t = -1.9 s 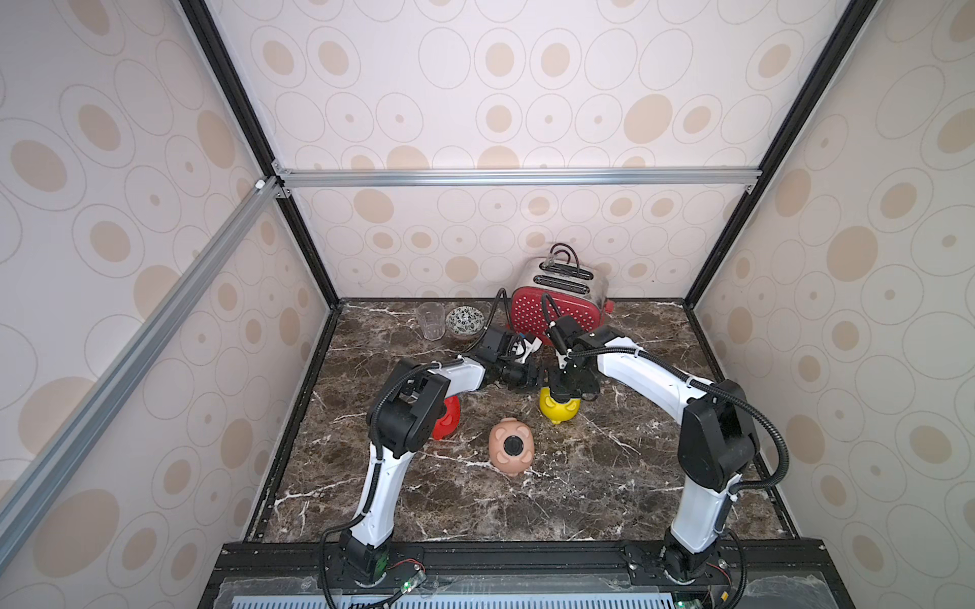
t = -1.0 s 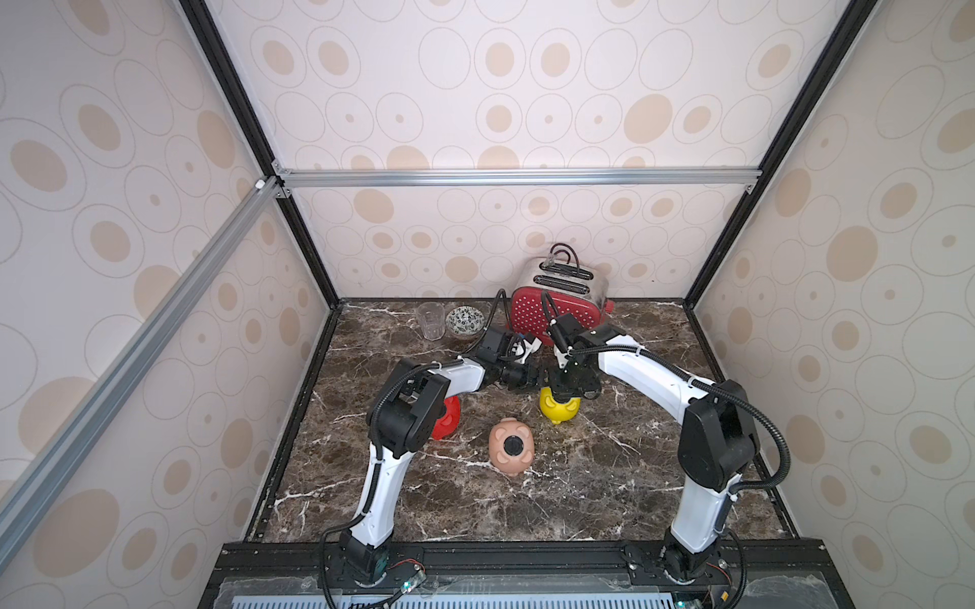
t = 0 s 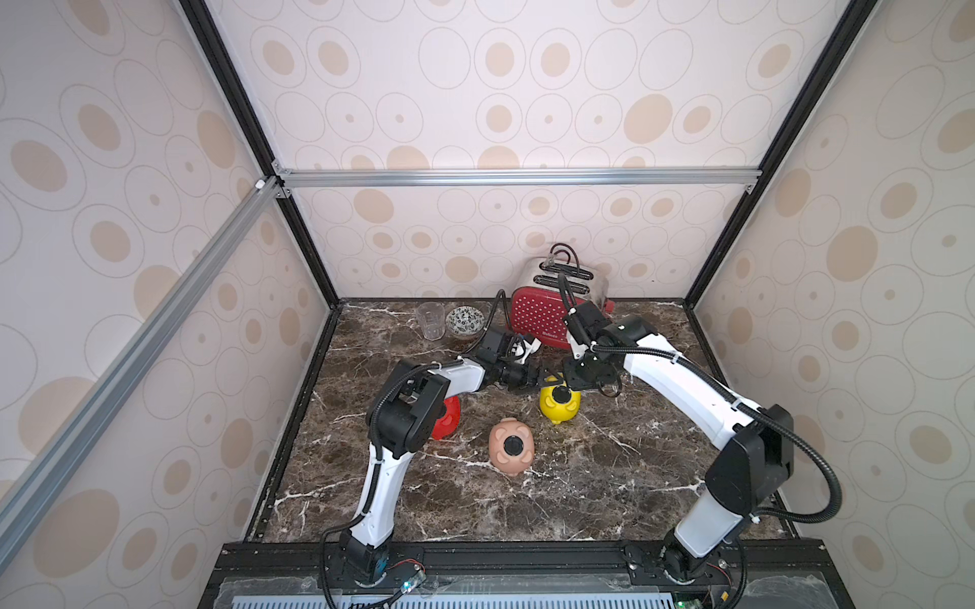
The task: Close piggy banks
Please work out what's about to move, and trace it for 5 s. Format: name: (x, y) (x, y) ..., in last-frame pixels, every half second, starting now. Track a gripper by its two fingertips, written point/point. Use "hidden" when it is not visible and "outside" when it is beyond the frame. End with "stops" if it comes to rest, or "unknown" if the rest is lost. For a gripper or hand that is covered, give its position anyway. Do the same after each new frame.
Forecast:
robot's left gripper: (544, 387)/(560, 381) (544, 387)/(560, 381) (544, 387)/(560, 381) (540, 387)/(559, 380) (538, 381)/(558, 375) (487, 364)/(514, 364) (391, 390)/(431, 386) (353, 411)/(396, 401) (347, 395)/(386, 386) (360, 377)/(397, 372) (362, 379)/(399, 375)
robot's right gripper: (571, 384)/(579, 383) (601, 384)/(622, 382) (608, 401)/(642, 395) (607, 393)/(642, 388) (606, 394)/(641, 389) (609, 390)/(644, 385) (619, 390)/(655, 389) (641, 394)/(676, 399) (636, 389)/(666, 394) (629, 376)/(661, 379) (626, 378)/(663, 382)

